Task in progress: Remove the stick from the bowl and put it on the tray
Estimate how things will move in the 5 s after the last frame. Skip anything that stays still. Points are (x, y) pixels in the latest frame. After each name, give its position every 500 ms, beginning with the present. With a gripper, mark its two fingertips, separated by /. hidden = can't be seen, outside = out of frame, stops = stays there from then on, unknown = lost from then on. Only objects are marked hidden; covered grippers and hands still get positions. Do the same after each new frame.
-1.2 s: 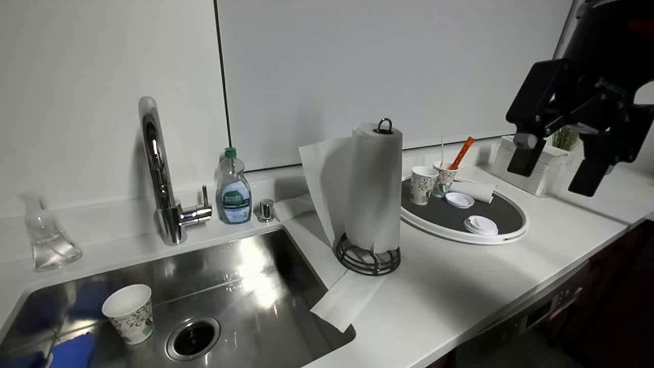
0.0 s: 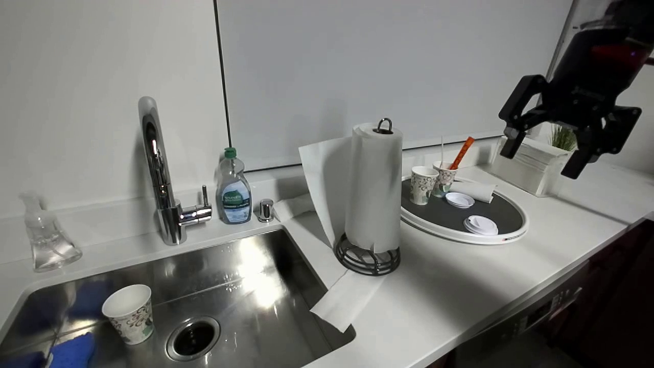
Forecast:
gripper: (565, 178)/(508, 159) (565, 170)/(517, 155) (562, 168)/(516, 154) (539, 142)/(504, 131) (526, 119)/(495, 116) (512, 120)/(482, 118) (486, 136)/(457, 135) (465, 141)/(439, 141) (453, 143)/(430, 143) (448, 138)/(439, 139) (443, 136)/(442, 136)

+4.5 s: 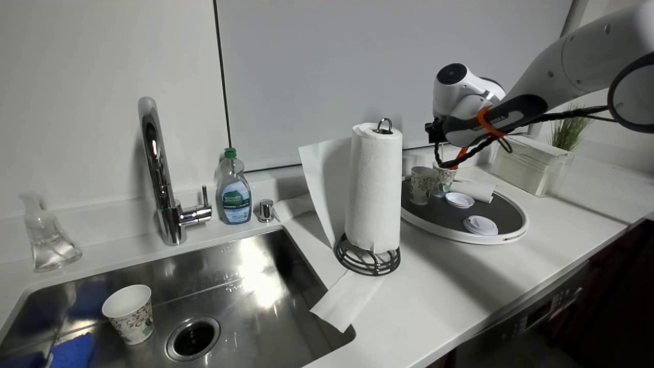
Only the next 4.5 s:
thin wooden stick: (442, 160) (442, 160) (442, 160) (442, 160) (443, 161) (444, 161) (449, 149) (463, 126) (493, 137) (517, 171)
white plastic lid: (460, 200) (460, 200) (460, 200) (460, 200) (460, 200) (465, 201) (476, 203) stops
gripper: (448, 138)/(440, 138) (443, 136)/(442, 136) (450, 127)/(442, 128) (455, 138)/(433, 141) (457, 148)/(435, 150) (450, 151)/(442, 152) (446, 141)/(444, 142) (461, 103)/(459, 103) (497, 108)/(494, 109) (514, 159)/(511, 160)

